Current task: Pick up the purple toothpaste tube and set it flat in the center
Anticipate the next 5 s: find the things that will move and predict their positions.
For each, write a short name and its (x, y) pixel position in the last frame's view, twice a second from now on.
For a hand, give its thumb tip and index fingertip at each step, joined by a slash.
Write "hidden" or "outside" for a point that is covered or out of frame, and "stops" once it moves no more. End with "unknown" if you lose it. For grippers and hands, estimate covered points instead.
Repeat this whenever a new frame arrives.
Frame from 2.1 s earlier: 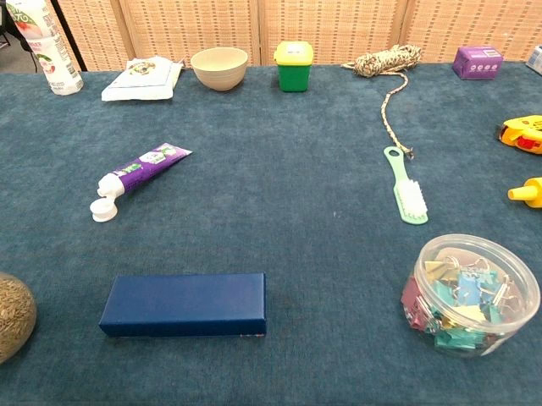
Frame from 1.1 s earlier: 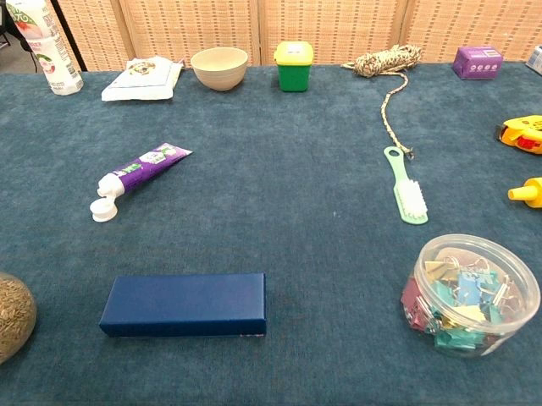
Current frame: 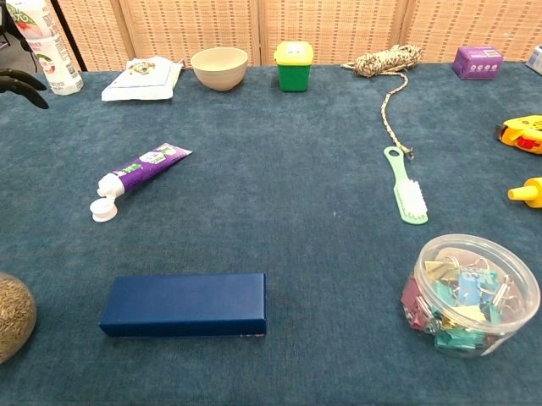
purple toothpaste tube: (138, 173) (138, 173) (138, 173) (161, 172) (181, 174) (155, 184) (127, 195) (131, 191) (152, 175) (158, 171) (158, 170)
left robot hand: (0, 176)/(47, 107) (43, 180)/(104, 109) (91, 185)/(150, 120) (135, 188)/(191, 125) (169, 193)/(206, 155) (132, 200)/(167, 169) (92, 207)/(137, 167) (116, 208)/(175, 146) (171, 187)/(206, 134) (164, 194)/(190, 156) (168, 187)/(184, 156)

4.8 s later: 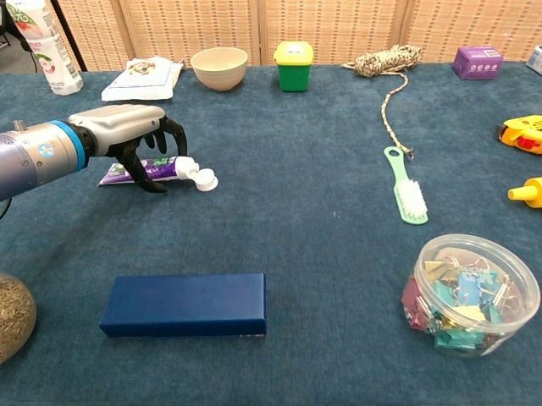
purple toothpaste tube: (158, 171) (158, 168) (158, 159) (163, 147) (165, 140) (165, 140) (165, 143) (152, 154) (150, 155) (138, 161) (133, 164)
left robot hand: (166, 190)/(183, 157) (172, 183)/(185, 155) (177, 171)/(200, 107) (175, 158)/(195, 111) (173, 156)/(187, 127) (173, 153)/(186, 120) (187, 166)/(199, 131) (169, 176)/(185, 144) (158, 172)/(175, 145) (145, 178)/(163, 153) (149, 179)/(165, 153)

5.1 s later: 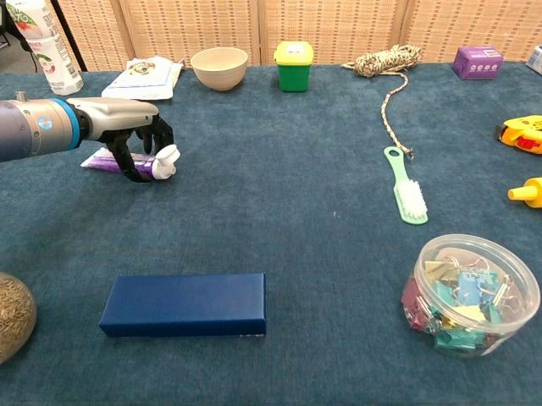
purple toothpaste tube: (133, 164) (134, 162) (132, 162) (128, 162) (130, 149) (119, 128) (123, 108) (135, 87) (158, 72) (180, 73) (193, 70)
left robot hand: (151, 179)/(166, 152) (151, 176)/(168, 149) (145, 177)/(161, 151) (142, 174)/(154, 151) (148, 157)/(155, 134) (140, 136)/(147, 111) (146, 117)/(155, 90) (159, 98)/(169, 68) (182, 85)/(195, 54) (202, 86)/(215, 55) (215, 84)/(232, 54)
right robot hand: outside outside outside outside outside outside outside outside outside (478, 90)/(452, 17) (440, 112)/(405, 26)

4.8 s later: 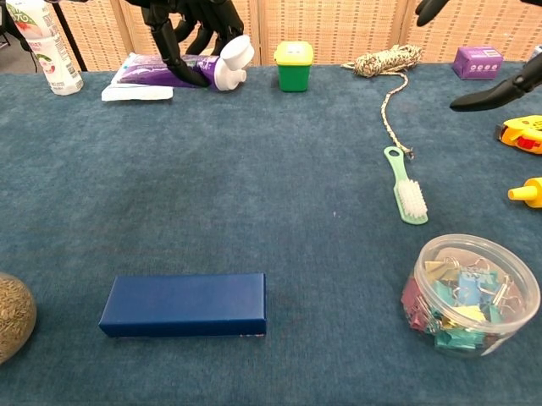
purple toothpaste tube: (186, 69) (203, 72) (225, 75) (246, 76) (258, 73) (263, 72) (264, 71) (258, 70) (241, 66) (230, 59) (247, 58)
left robot hand: (208, 84)/(225, 52) (225, 85)/(242, 56) (245, 88)/(263, 59) (264, 89)/(283, 60) (280, 86)/(295, 59) (284, 85)/(299, 57) (286, 83)/(302, 56) (280, 82)/(296, 55) (261, 77)/(275, 51) (250, 69)/(262, 44) (269, 68)/(281, 43)
right robot hand: (451, 106)/(419, 24) (423, 122)/(384, 29) (401, 120)/(365, 29) (380, 121)/(345, 31) (368, 131)/(332, 43) (365, 139)/(330, 54) (359, 145)/(328, 71) (364, 144)/(334, 56) (375, 82)/(353, 21) (452, 11)/(369, 9) (476, 0)/(376, 2)

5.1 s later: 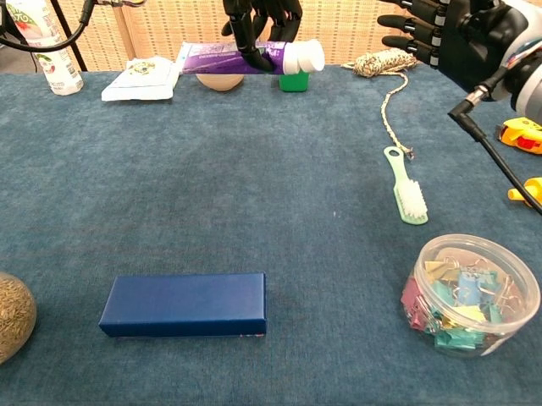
purple toothpaste tube: (252, 58) (269, 63) (290, 63) (313, 66) (328, 69) (337, 73) (342, 76) (345, 74) (344, 75) (345, 72) (347, 71)
left robot hand: (274, 69)/(285, 43) (296, 74)/(307, 48) (316, 73)/(326, 46) (339, 75)/(349, 48) (354, 78)/(363, 50) (364, 83)/(374, 55) (370, 87)/(380, 58) (373, 84)/(382, 55) (371, 83)/(380, 54) (371, 80)/(381, 51) (374, 79)/(383, 48)
right robot hand: (476, 0)/(377, 0) (462, 0)/(391, 0) (471, 0)/(406, 0) (465, 0)/(402, 0) (457, 0)/(394, 0) (456, 0)/(393, 0) (461, 0)/(396, 0) stops

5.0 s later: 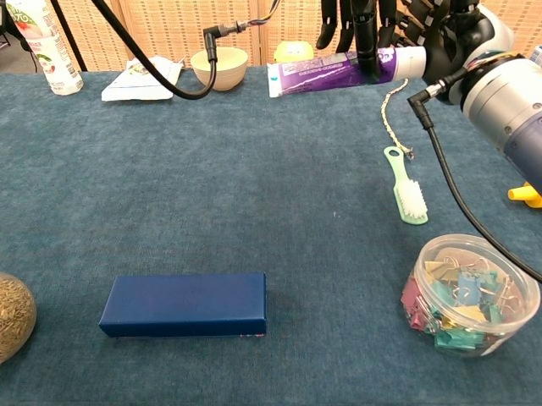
purple toothpaste tube: (347, 71) (347, 70) (347, 65) (343, 68) (303, 87) (241, 140) (225, 155) (233, 170) (235, 180) stops
left robot hand: (374, 79)/(384, 48) (375, 76)/(384, 47) (377, 74)/(385, 44) (370, 74)/(381, 45) (333, 94)/(343, 65) (270, 149)/(281, 125) (239, 158)/(262, 132) (196, 112)/(228, 88) (83, 83)/(120, 52) outside outside
right robot hand: (462, 0)/(395, 0) (467, 0)/(398, 0) (467, 0)/(397, 0) (476, 0)/(404, 0) (499, 0)/(424, 0) (520, 0)/(445, 0) (537, 0)/(462, 0) (540, 0)/(489, 0) (525, 45)/(522, 0) outside outside

